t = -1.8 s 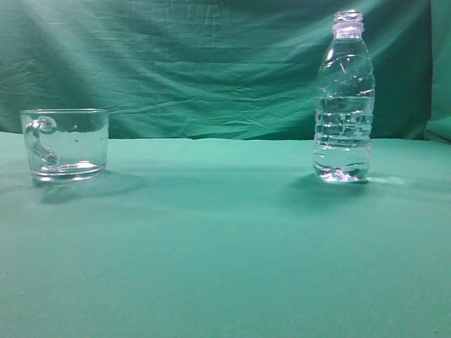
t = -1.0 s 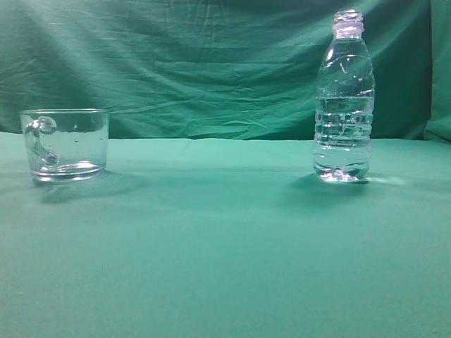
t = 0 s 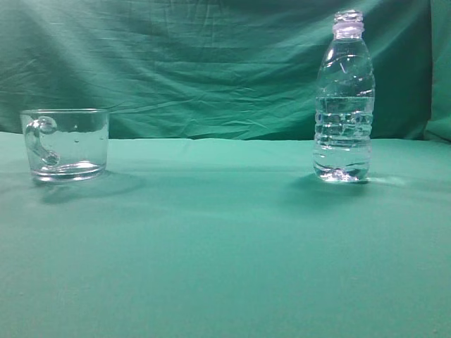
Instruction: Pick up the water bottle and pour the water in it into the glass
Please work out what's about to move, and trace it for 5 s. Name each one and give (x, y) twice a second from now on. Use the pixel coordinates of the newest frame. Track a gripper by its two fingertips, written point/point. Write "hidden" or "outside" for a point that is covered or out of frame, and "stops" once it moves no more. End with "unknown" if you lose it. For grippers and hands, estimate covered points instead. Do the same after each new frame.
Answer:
clear plastic water bottle: (345, 99) (345, 99) (345, 99) (344, 99) (341, 99) (334, 99) (327, 67) (290, 23) (227, 28) (173, 77) (131, 73)
robot's right gripper: outside outside (372, 31)/(425, 38) (323, 98)/(371, 105) (301, 120)/(339, 124) (305, 122)/(329, 124) (298, 119)/(315, 120) (288, 50)/(305, 47) (229, 59)/(241, 51) (182, 104)/(192, 92) (150, 100)/(153, 84)

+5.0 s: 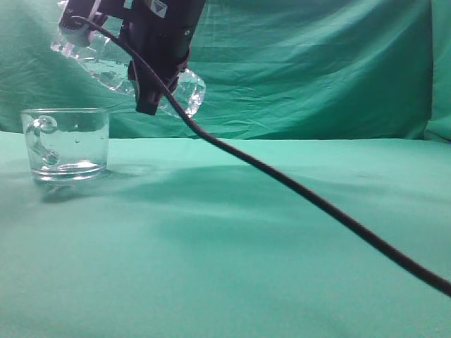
clear plastic water bottle: (131, 73) (139, 75) (148, 77) (156, 79) (158, 78) (163, 86) (225, 50) (289, 12) (352, 42) (354, 81) (344, 93)
robot's right gripper: (150, 100)/(153, 84) (158, 99)/(158, 82) (168, 102)/(165, 84) (177, 98)/(173, 81) (178, 97)/(173, 80) (183, 104)/(181, 87) (186, 100)/(199, 88) (260, 20)/(277, 19) (337, 47)/(351, 51) (327, 109)/(340, 111) (317, 126)/(328, 127)

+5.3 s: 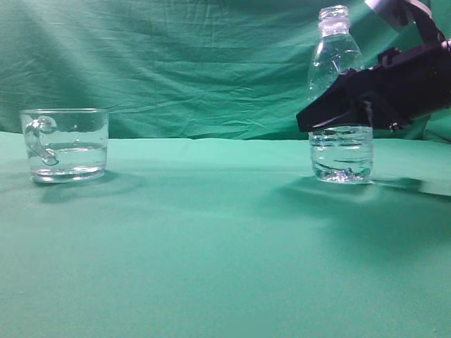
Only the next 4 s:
robot's right gripper: (311, 124)/(330, 126) (308, 69)/(336, 84) outside outside stops

